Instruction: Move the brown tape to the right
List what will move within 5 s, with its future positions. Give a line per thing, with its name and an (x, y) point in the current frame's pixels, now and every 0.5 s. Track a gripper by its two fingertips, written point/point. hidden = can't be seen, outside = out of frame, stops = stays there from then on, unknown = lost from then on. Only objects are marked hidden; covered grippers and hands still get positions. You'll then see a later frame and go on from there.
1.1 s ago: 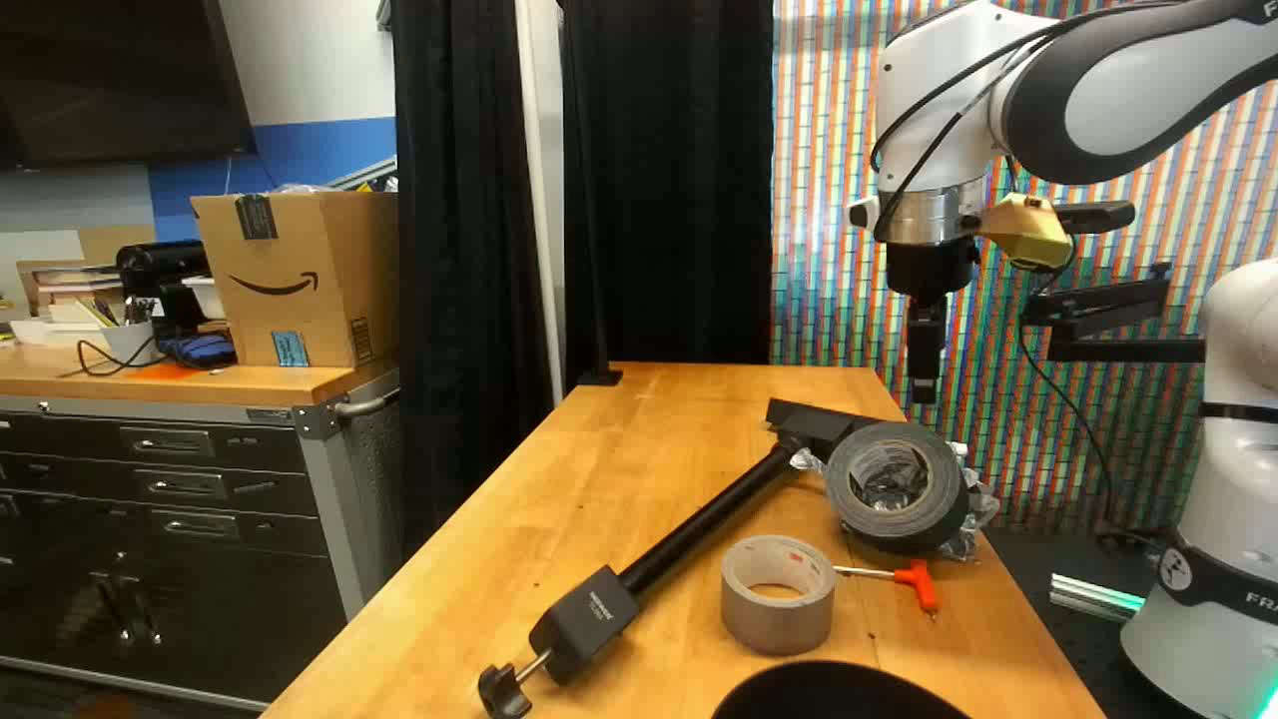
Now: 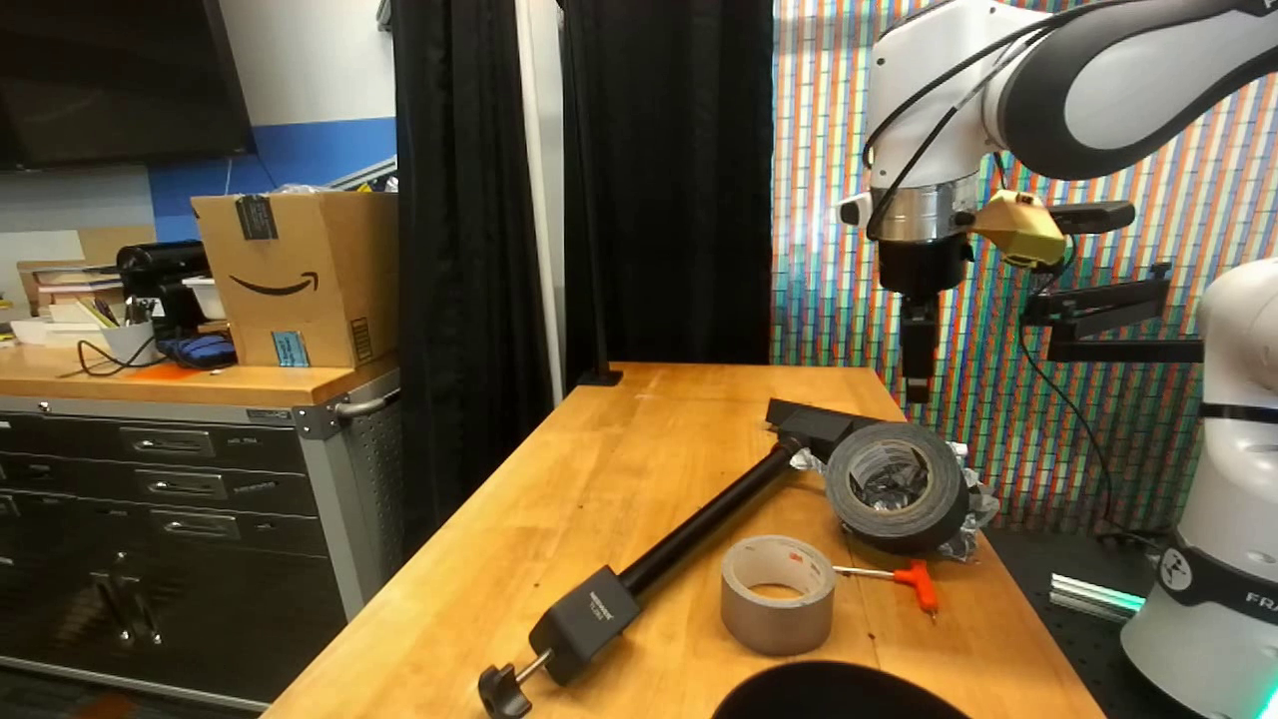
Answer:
brown tape roll: (777, 593) (777, 593) (777, 593) (777, 593) (777, 593) (777, 593) (777, 593) (783, 593) (792, 592) (801, 591) (784, 546)
gripper: (917, 357)/(916, 398) (849, 358)/(862, 408) (738, 380)/(757, 436) (710, 435)/(733, 494) (743, 458)/(772, 517) (766, 478)/(800, 541) (766, 483)/(802, 548) (768, 496)/(805, 562) (772, 510)/(808, 572) (784, 536)/(799, 561) (786, 539)/(792, 550)

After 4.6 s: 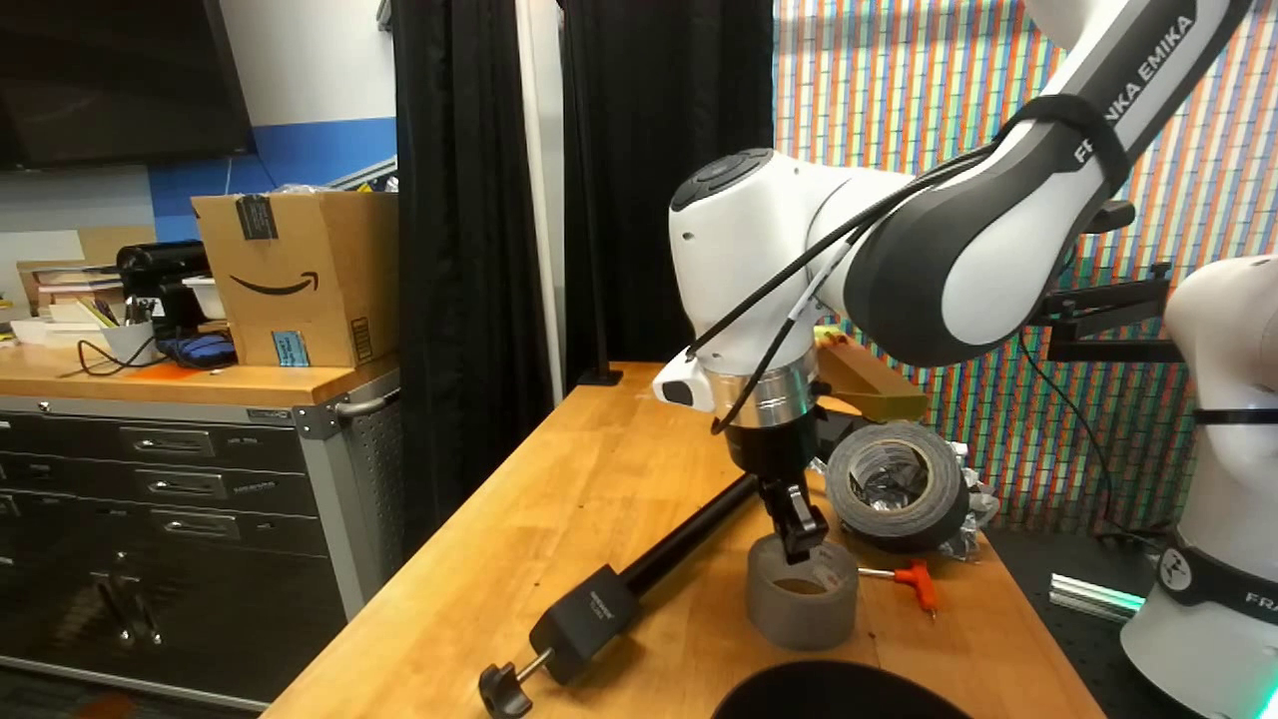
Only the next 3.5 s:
brown tape roll: (803, 591) (780, 535) (756, 478) (732, 425) (695, 413) (684, 425) (673, 451) (669, 453)
gripper: (786, 540)/(796, 557) (785, 535)/(791, 545) (764, 461)/(768, 469) (727, 391)/(729, 398) (692, 385)/(694, 390) (682, 399)/(684, 404) (670, 426)/(672, 431) (663, 431)/(665, 435)

